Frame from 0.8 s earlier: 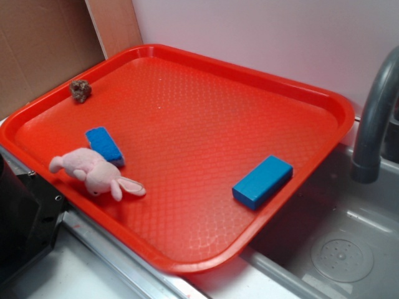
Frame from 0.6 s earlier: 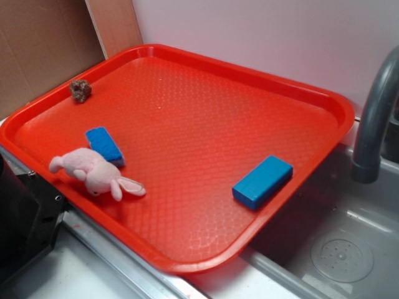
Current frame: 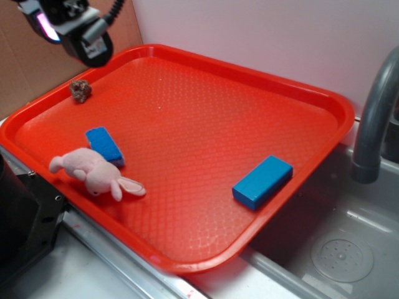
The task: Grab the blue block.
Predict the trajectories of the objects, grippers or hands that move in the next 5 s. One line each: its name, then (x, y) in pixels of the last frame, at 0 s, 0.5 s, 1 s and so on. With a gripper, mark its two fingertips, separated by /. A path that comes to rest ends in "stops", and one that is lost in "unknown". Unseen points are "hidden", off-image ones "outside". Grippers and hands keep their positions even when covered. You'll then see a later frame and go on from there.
smooth blue block: (262, 182) (262, 182) (262, 182) (262, 182) (262, 182) (262, 182) (262, 182) (263, 181) (264, 179) (259, 172) (277, 156)
robot's right gripper: (69, 39)/(103, 53) (74, 41)/(108, 56) (178, 104)/(210, 134) (208, 143)/(238, 180) (205, 150)/(236, 183) (201, 151)/(229, 183) (201, 152)/(230, 184) (229, 154)/(256, 184) (263, 154)/(294, 183) (231, 164)/(257, 198) (233, 152)/(255, 180)

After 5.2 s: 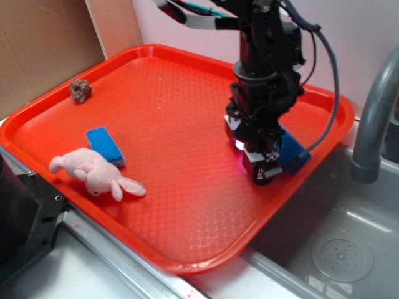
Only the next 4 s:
smooth blue block: (287, 148) (283, 143) (282, 142) (282, 142) (284, 142) (288, 140) (289, 140) (289, 139) (291, 135)
robot's right gripper: (250, 152)/(266, 174) (232, 151)/(238, 179) (234, 116)/(236, 154) (275, 118)/(270, 154) (252, 135)/(279, 159) (252, 141)/(303, 148) (252, 134)/(308, 122) (255, 134)/(307, 120) (271, 144)/(305, 139)

